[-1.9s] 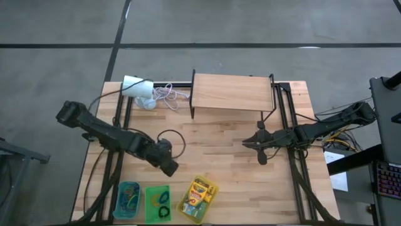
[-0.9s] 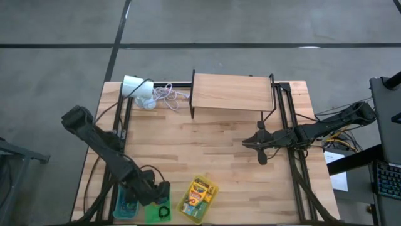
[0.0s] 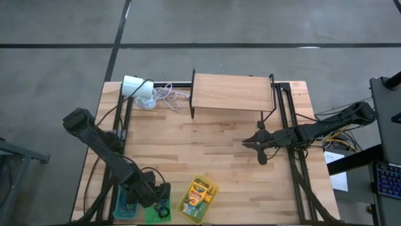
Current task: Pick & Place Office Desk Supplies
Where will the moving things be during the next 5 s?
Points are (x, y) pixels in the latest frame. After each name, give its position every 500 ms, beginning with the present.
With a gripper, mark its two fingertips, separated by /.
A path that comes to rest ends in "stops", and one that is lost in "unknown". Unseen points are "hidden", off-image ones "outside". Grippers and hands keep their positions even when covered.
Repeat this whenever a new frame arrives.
green basket with scissors: (158, 204) (158, 204) (158, 204) (158, 204) (158, 204) (158, 204) (158, 203) (158, 201) (158, 198) (160, 192) (164, 182)
robot's left gripper: (153, 202)/(160, 201) (156, 181)/(162, 182) (157, 182)/(160, 187) (154, 179)/(156, 186) (159, 181)/(160, 189) (160, 182)/(161, 190) (159, 181)/(160, 188) (158, 180)/(159, 185) (159, 177)/(160, 182) (161, 174)/(161, 176) (165, 166)/(165, 167)

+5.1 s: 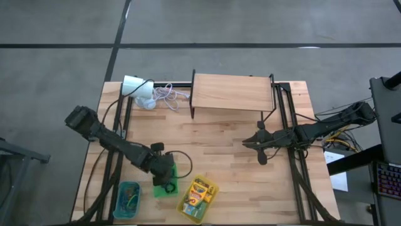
green basket with scissors: (165, 180) (172, 166) (184, 151) (188, 151) (195, 143) (203, 134) (219, 111) (219, 87) (211, 83) (207, 87) (207, 88)
robot's left gripper: (166, 164)/(166, 164) (174, 152)/(174, 152) (185, 137)/(185, 137) (190, 137)/(190, 137) (196, 130)/(196, 130) (202, 122)/(202, 122) (213, 100)/(213, 100) (210, 83)/(210, 83) (198, 82)/(198, 82) (194, 87)/(195, 86) (194, 86)/(195, 86)

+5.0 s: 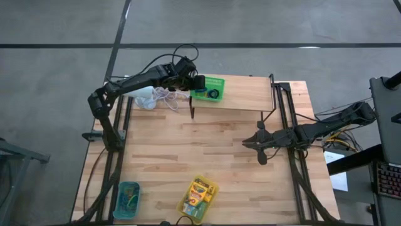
robot's left gripper: (194, 86)/(195, 86) (192, 86)/(198, 86) (194, 83)/(199, 83) (191, 82)/(196, 82) (184, 102)/(189, 106) (165, 126)/(168, 132) (146, 145)/(151, 150) (150, 142)/(154, 148) (137, 166)/(140, 171) (128, 178)/(130, 185) (130, 180)/(131, 187)

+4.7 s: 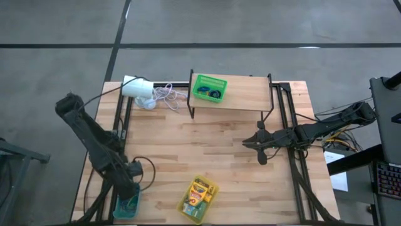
teal basket with clips: (127, 200) (127, 200) (127, 200) (127, 200) (128, 200) (132, 197) (140, 189) (158, 170) (176, 152) (187, 145) (196, 146)
robot's left gripper: (129, 179)/(131, 186) (130, 179)/(131, 186) (134, 179)/(134, 186) (134, 178)/(135, 185) (134, 179)/(134, 185) (135, 181)/(135, 181) (138, 172)/(138, 172) (150, 158)/(150, 159) (171, 137)/(172, 137) (179, 137)/(179, 137) (188, 137)/(188, 137)

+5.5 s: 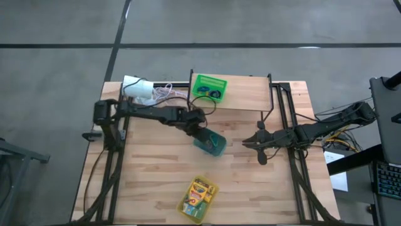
teal basket with clips: (210, 142) (213, 138) (215, 135) stops
robot's left gripper: (199, 134)/(199, 134) (206, 131)/(206, 131) (201, 134)/(202, 134) (200, 134)/(204, 134) (201, 130)/(206, 131) (196, 116)/(200, 120) (212, 121)/(212, 126) (201, 122)/(200, 128) (181, 126)/(180, 132) (166, 127)/(166, 133) (157, 126)/(156, 132)

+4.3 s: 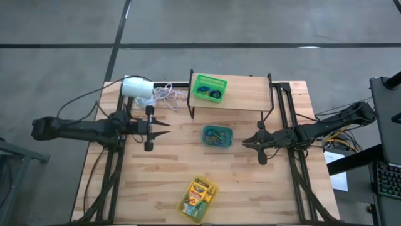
robot's left gripper: (171, 127)/(171, 132) (160, 126)/(160, 132) (154, 126)/(154, 132) (155, 128)/(155, 133) (156, 129)/(156, 134) (157, 131)/(157, 137) (157, 131)/(157, 137) (157, 134)/(157, 139) stops
robot's right gripper: (242, 144)/(242, 143) (242, 144)/(242, 142) (242, 144)/(242, 143) (242, 144)/(242, 143) (242, 144)/(243, 143) (242, 144)/(242, 143) (242, 144)/(242, 143) (242, 144)/(242, 142) (240, 140)/(240, 139) (235, 136)/(236, 134) (230, 142)/(230, 139)

